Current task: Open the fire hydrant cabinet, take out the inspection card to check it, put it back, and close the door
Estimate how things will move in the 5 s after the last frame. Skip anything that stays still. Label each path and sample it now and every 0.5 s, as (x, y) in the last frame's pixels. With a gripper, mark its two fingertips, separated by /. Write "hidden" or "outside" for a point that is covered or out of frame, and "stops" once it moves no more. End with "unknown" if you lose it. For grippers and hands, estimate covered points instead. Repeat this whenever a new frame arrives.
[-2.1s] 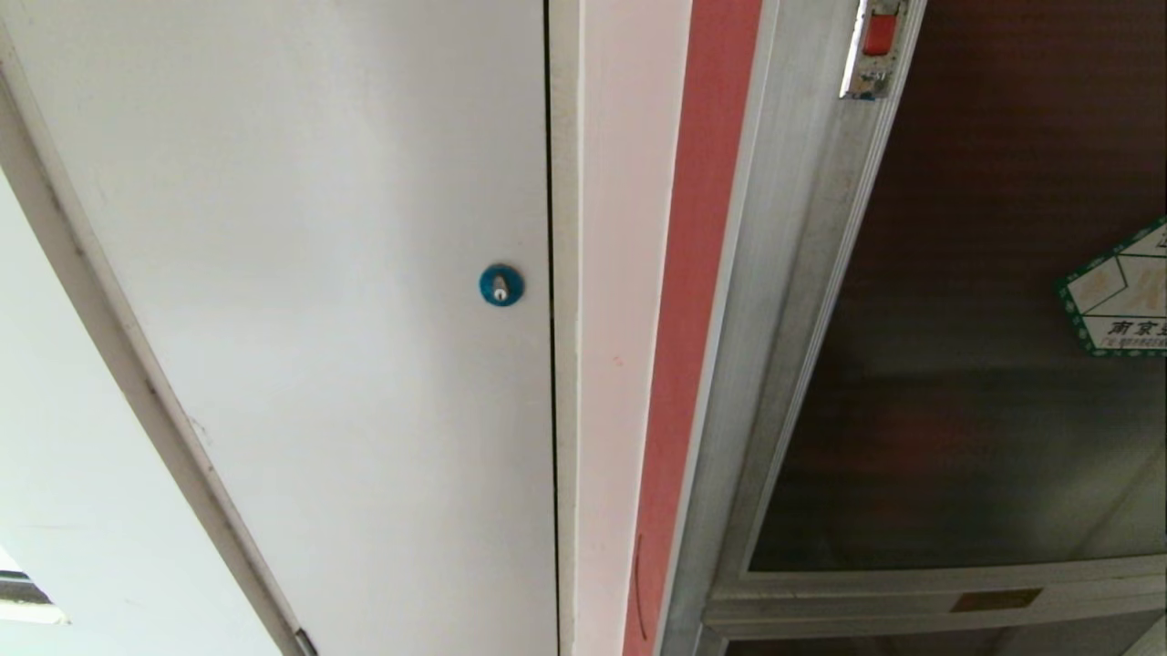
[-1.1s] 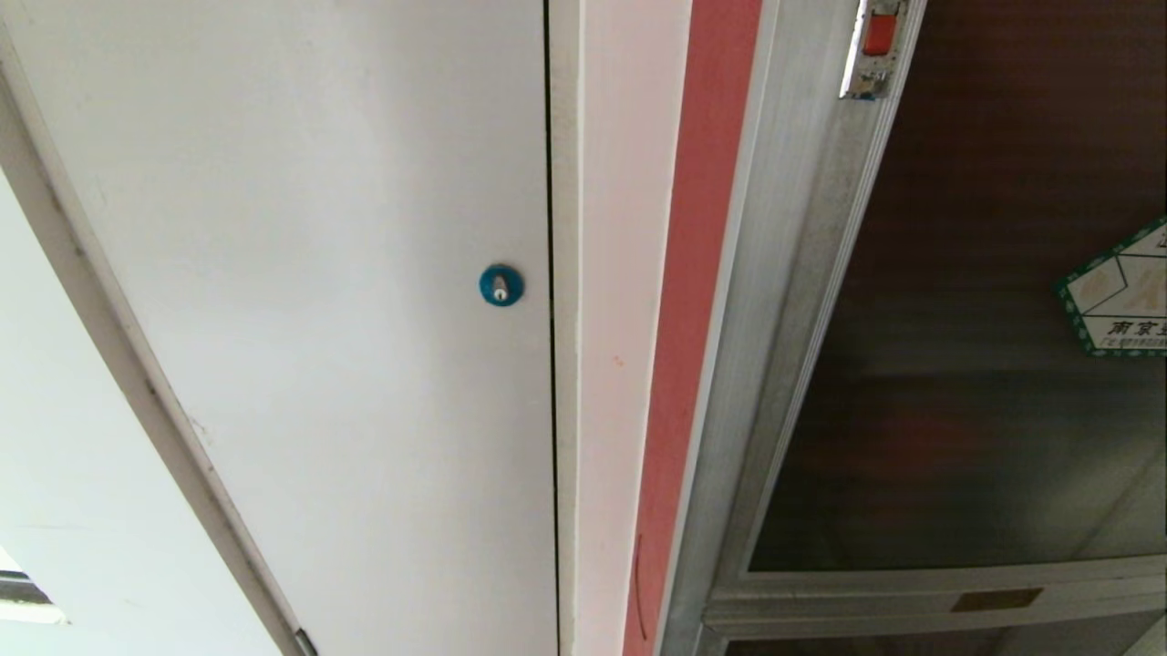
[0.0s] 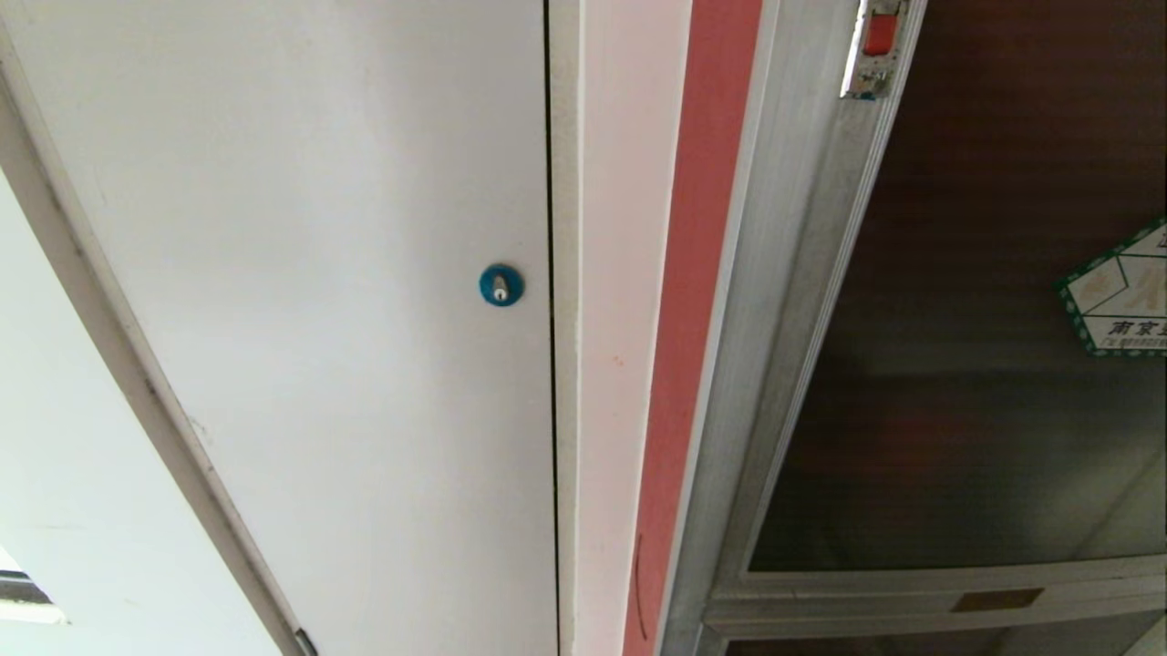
right gripper: outside outside (1058, 212)/(1054, 194) (953, 70)/(951, 56) (898, 35)/(896, 24) (881, 36)/(879, 25) (877, 47)/(875, 36) (903, 86)/(901, 76) (928, 95)/(935, 91) (905, 67)/(955, 64) (882, 40)/(975, 38)

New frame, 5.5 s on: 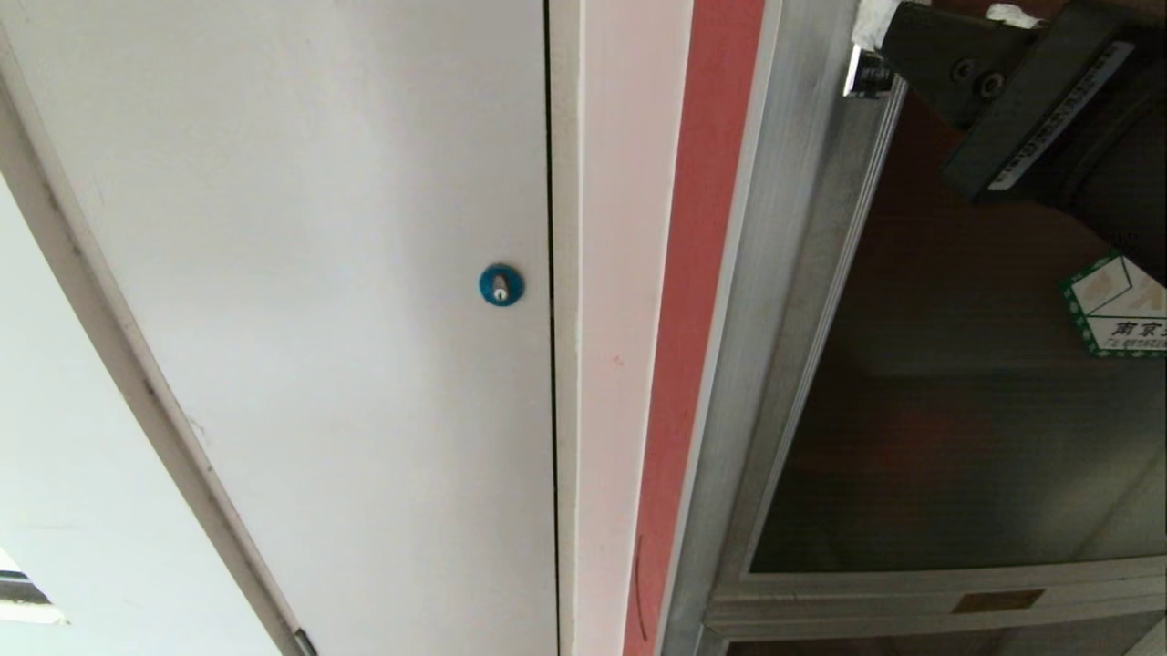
aluminium-framed tinted cabinet door: (994, 292) (994, 292) (994, 292) (994, 292) (994, 292) (1000, 297) (1020, 314) (1042, 332) (1021, 317) stops
right gripper: (861, 15)/(994, 13) outside outside outside outside outside outside outside (1033, 25)/(1155, 18) (1001, 51)/(1132, 45) (1063, 127)/(1149, 125)

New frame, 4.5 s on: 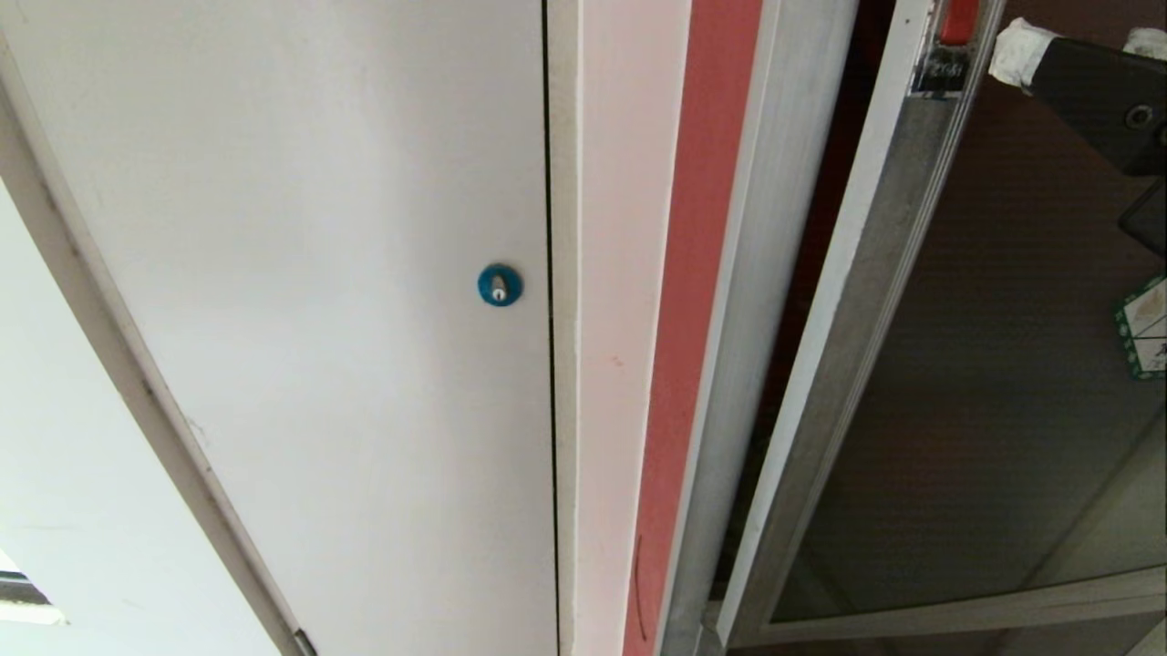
right gripper: (997, 46)/(1131, 40) (1059, 122)/(1148, 119) (1120, 199)/(1165, 199) outside outside outside outside outside outside outside outside

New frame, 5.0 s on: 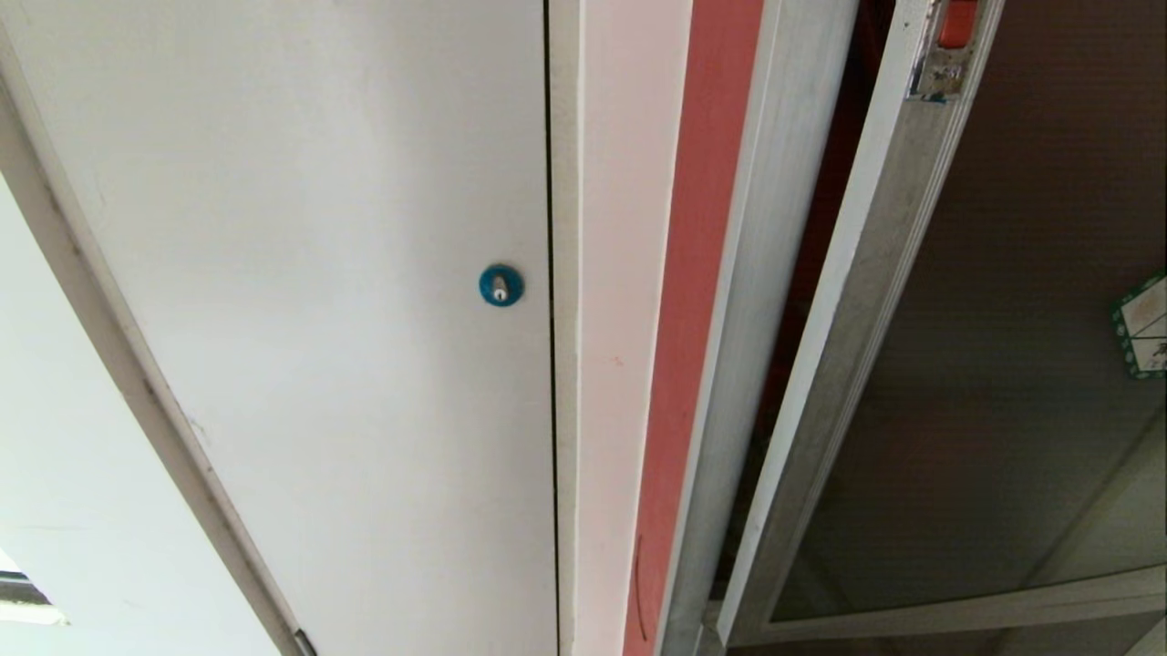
aluminium-framed tinted cabinet door: (1021, 317) (1021, 317) (1021, 317) (1021, 317) (1021, 317) (1021, 317) (1021, 317) (1021, 317) (1025, 321) (1043, 353) (1062, 385)
left gripper: outside (48, 583)/(42, 572) (356, 392)/(348, 379) (633, 368)/(627, 356) (747, 364)/(742, 354) (773, 337)/(768, 328) (788, 332)/(782, 323) (796, 338)/(790, 329) (802, 355)/(797, 346) (853, 385)/(847, 375) (904, 415)/(898, 403)

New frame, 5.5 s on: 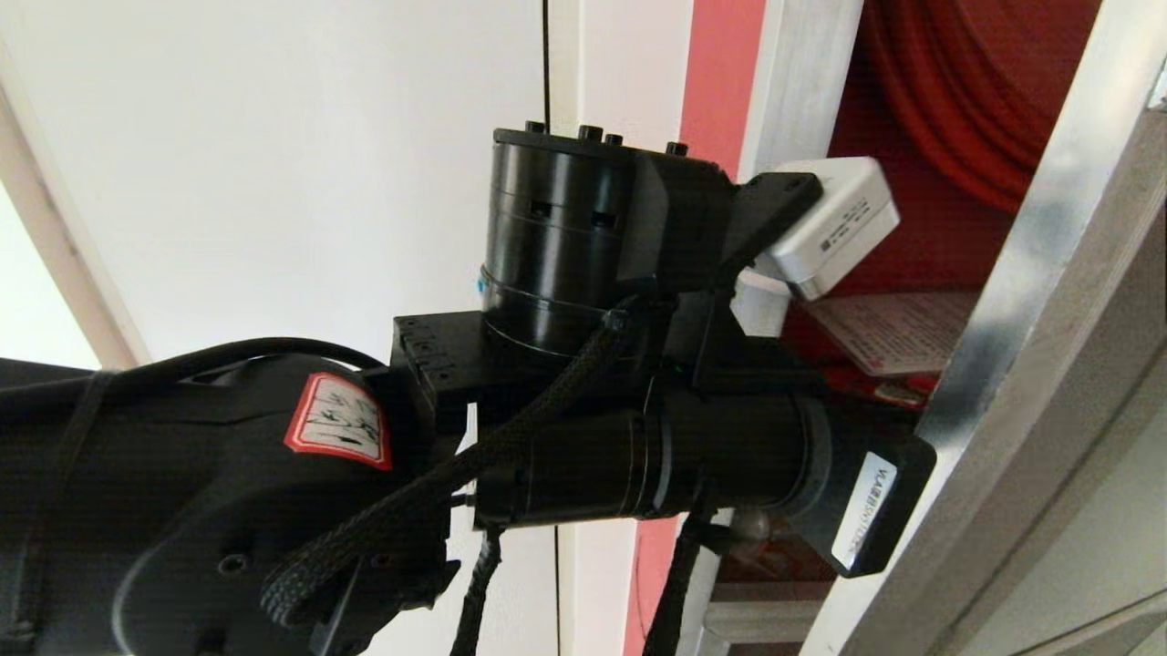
aluminium-framed tinted cabinet door: (1079, 415) (1150, 598) hidden hidden hidden hidden hidden hidden hidden hidden hidden
left gripper: (952, 443)/(945, 430) (1137, 562)/(1126, 545) outside outside outside (514, 397)/(509, 388) outside outside outside outside outside

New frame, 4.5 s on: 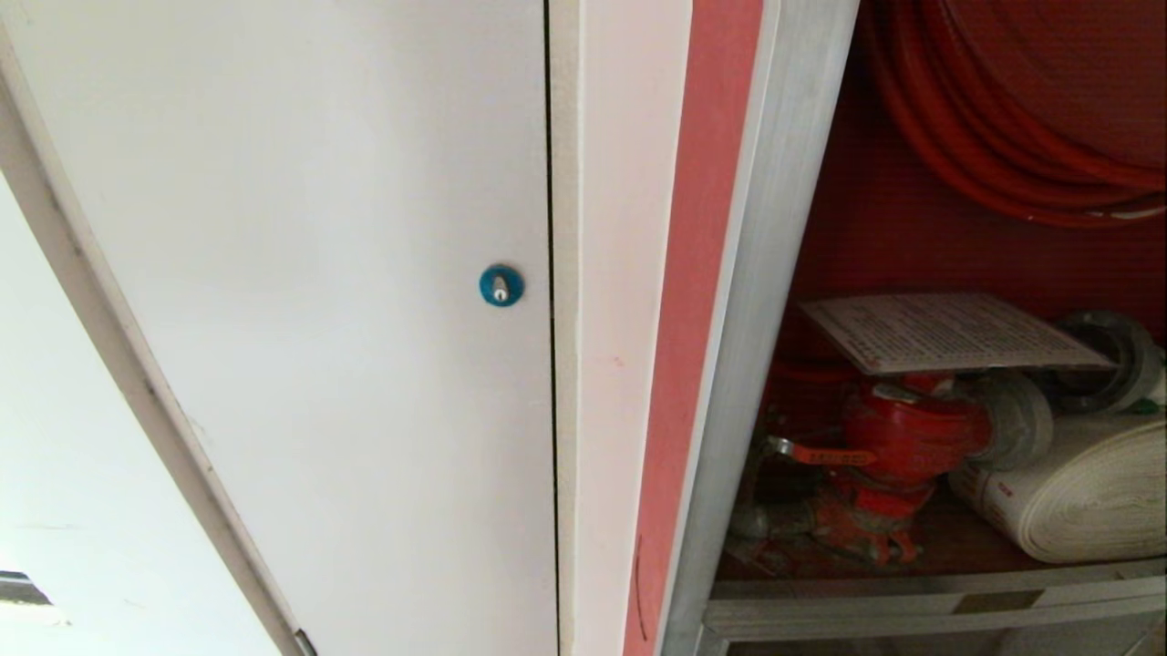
aluminium-framed tinted cabinet door: hidden hidden hidden hidden (1094, 538) (1052, 376) (997, 235) (942, 200) (912, 185) stops

